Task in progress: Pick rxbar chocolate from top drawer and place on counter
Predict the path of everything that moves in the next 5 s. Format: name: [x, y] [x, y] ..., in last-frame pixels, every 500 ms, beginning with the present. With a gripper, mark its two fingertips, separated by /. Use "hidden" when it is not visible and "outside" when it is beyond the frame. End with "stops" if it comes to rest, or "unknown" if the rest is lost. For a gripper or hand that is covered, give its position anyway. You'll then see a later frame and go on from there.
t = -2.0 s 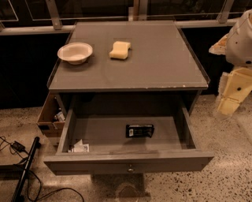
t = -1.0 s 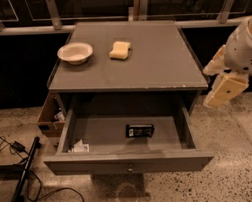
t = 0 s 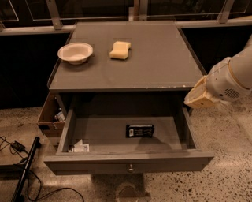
robot gripper with yellow fingers: [185, 103]/[186, 100] [184, 108]/[185, 105] [177, 117]/[178, 114] [164, 122]/[165, 120] [144, 127]/[144, 124] [145, 129]/[145, 126] [145, 131]/[146, 127] [145, 133]/[146, 125] [143, 139]/[147, 118] [142, 142]/[147, 116] [142, 145]/[147, 114]

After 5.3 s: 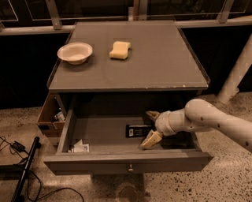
black rxbar chocolate bar: [140, 131] [140, 131] [140, 130] [140, 130] [141, 129] [142, 128] [143, 123] [144, 115] [145, 108] [145, 91] [144, 80]
robot gripper with yellow fingers: [141, 147]/[146, 113] [141, 142]/[145, 116] [140, 137]/[143, 120] [140, 134]/[143, 122] [141, 133]/[144, 120] [142, 132]/[145, 119] [143, 127]/[146, 114] [144, 120]/[148, 106] [145, 113]/[149, 99] [145, 97]/[149, 82] [144, 84]/[148, 70]

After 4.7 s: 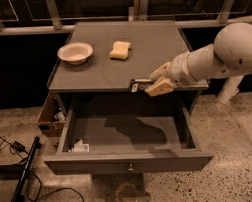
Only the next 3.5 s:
black rxbar chocolate bar: [146, 86] [142, 76] [140, 70] [139, 69] [138, 70] [137, 71] [137, 71] [139, 72]
robot gripper with yellow fingers: [145, 91]/[150, 77] [143, 80]/[147, 67] [140, 74]/[144, 61] [139, 73]/[143, 61] [138, 73]/[143, 61] [137, 74]/[142, 62] [137, 74]/[142, 62] [138, 73]/[144, 60]

